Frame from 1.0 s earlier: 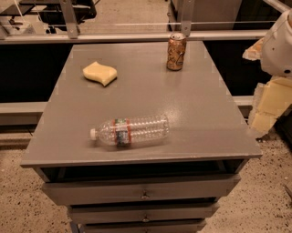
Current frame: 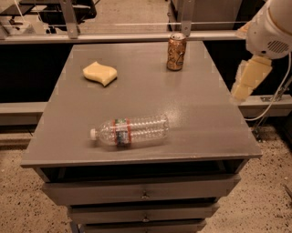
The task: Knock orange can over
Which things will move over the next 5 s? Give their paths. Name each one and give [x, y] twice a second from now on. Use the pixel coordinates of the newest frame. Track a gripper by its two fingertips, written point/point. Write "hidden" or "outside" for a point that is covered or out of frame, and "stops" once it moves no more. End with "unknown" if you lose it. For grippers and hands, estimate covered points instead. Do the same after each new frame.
orange can: [176, 52] [176, 52] [176, 52] [176, 52] [176, 52] [176, 52] [176, 52] [172, 52] [160, 56] [139, 68] [137, 69]
robot gripper: [235, 101]/[237, 34] [226, 85]/[235, 24] [217, 76]/[229, 22] [206, 74]/[221, 29] [196, 75]/[210, 35] [186, 76]/[201, 39] [177, 77]/[192, 43] [170, 79]/[183, 46] [167, 81]/[174, 46] [171, 81]/[172, 42] [178, 80]/[180, 35]

